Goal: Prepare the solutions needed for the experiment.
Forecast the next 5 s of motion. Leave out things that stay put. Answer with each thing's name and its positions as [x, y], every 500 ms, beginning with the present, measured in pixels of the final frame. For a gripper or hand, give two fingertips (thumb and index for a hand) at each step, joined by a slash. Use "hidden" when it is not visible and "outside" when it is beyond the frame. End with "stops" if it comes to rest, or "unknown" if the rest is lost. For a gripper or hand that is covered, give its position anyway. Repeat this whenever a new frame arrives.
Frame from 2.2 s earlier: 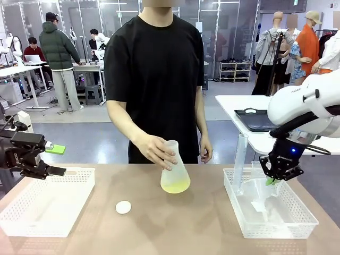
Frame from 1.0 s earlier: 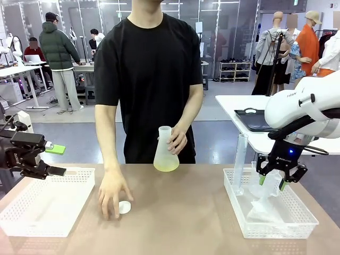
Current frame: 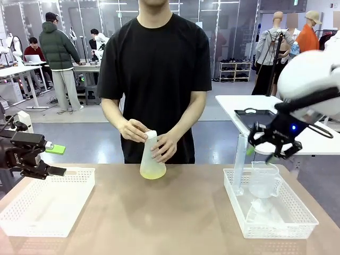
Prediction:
conical flask with yellow liquid: [152, 157] [152, 158] [155, 158] [156, 159] [157, 175] [155, 190] [152, 197] stops
white round cap: [150, 135] [149, 136] [153, 136] [155, 137] [156, 151] [154, 166] [151, 174] stops
hand on the left: [150, 131]/[147, 138] [162, 131]/[144, 135] [156, 126]/[150, 140] [158, 132]/[153, 141] [159, 147]/[153, 157] [156, 158]/[148, 167] [150, 158]/[140, 166] [133, 156]/[129, 162] [138, 163]/[133, 169] [172, 157]/[168, 164] [223, 165]/[225, 173]
hand on the right: [155, 139]/[151, 149] [155, 138]/[150, 149] [158, 138]/[153, 150] [160, 138]/[156, 150] [181, 145]/[180, 152] [194, 152]/[195, 156] [193, 153]/[195, 158] [192, 150]/[195, 156] [197, 147]/[197, 152] [205, 143]/[206, 148] [220, 142]/[224, 148]
robot's left gripper: [64, 152]/[65, 171] [64, 152]/[65, 171] [64, 152]/[65, 171] [64, 152]/[65, 171] [64, 152]/[65, 171] [64, 152]/[65, 171] [64, 152]/[65, 171] [64, 152]/[65, 171] [76, 152]/[76, 164] [87, 145]/[83, 138] [89, 148]/[85, 139]
robot's right gripper: [267, 164]/[250, 156] [236, 125]/[228, 106] [229, 128]/[229, 104] [228, 129]/[228, 105] stops

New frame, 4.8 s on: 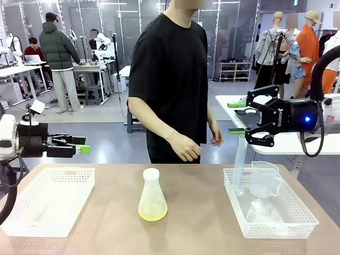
translucent plastic funnel: [263, 212] [263, 212] [262, 206] [256, 174] hidden hidden hidden hidden hidden hidden hidden
white perforated basket: [269, 205] [269, 205] [267, 198] [259, 167] [261, 147] [265, 131] [269, 114] stops
translucent graduated cylinder: [240, 165] [240, 165] [240, 160] [241, 136] hidden hidden hidden hidden hidden hidden hidden
clear measuring jug: [265, 180] [265, 180] [264, 175] [260, 150] hidden hidden hidden hidden hidden hidden hidden
hand on the left: [201, 149]/[199, 155] [250, 188]/[256, 200] [267, 211]/[273, 223] [256, 175]/[258, 181] [256, 152]/[258, 158] [260, 133]/[262, 139] [263, 114]/[266, 121] [263, 114]/[266, 121] [263, 114]/[266, 121] [264, 114]/[267, 121] [267, 114]/[271, 122]
hand on the right: [214, 139]/[218, 145] [228, 149]/[233, 155] [233, 161]/[248, 162] [233, 140]/[247, 143] outside outside outside outside outside outside outside
robot's left gripper: [90, 149]/[86, 140] [89, 147]/[85, 139] [101, 148]/[102, 133] [110, 159]/[114, 144] [117, 159]/[121, 144] [133, 157]/[142, 141] [141, 165]/[153, 150] [145, 169]/[156, 154] [144, 170]/[156, 155] [135, 172]/[149, 159] [139, 182]/[155, 170]

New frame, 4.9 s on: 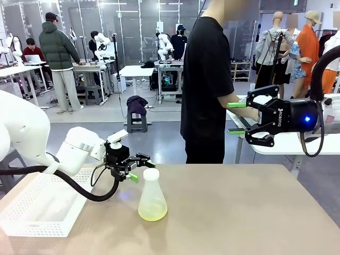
conical flask with yellow liquid: [152, 197] [152, 197] [152, 197] [152, 197] [152, 197] [152, 196] [151, 193] [149, 184] [141, 160] [107, 132] [65, 132]
white round cap: [151, 174] [151, 174] [151, 174] [151, 174] [152, 173] [153, 172] [154, 169] [151, 160] [138, 134] [99, 108] [54, 109]
robot's left gripper: [139, 180]/[154, 167] [142, 188]/[159, 177] [147, 191]/[165, 181] [148, 188]/[164, 179] [152, 187]/[163, 181] [156, 183]/[162, 180] [159, 180]/[160, 180] [153, 176]/[163, 170] [143, 151]/[153, 145] [107, 118]/[115, 111] [61, 118]/[66, 111]

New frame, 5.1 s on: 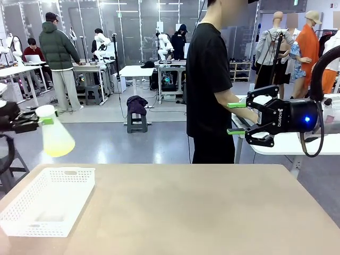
conical flask with yellow liquid: [56, 133] [53, 157] [52, 176] [54, 186] [54, 188] stops
white round cap: [45, 110] [43, 135] [44, 154] [48, 164] [48, 166] stops
robot's left gripper: [55, 122]/[59, 115] [49, 146]/[53, 139] [50, 165]/[54, 158] [53, 176]/[58, 168] [53, 178]/[59, 169] [45, 187]/[57, 173] [44, 187]/[56, 172] [45, 187]/[57, 172] [43, 186]/[55, 172] [22, 184]/[34, 169] [10, 158]/[20, 153]

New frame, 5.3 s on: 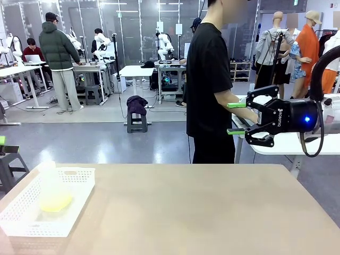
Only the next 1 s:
robot's left gripper: [6, 141]/[19, 149] [3, 124]/[20, 147] [2, 124]/[19, 147]

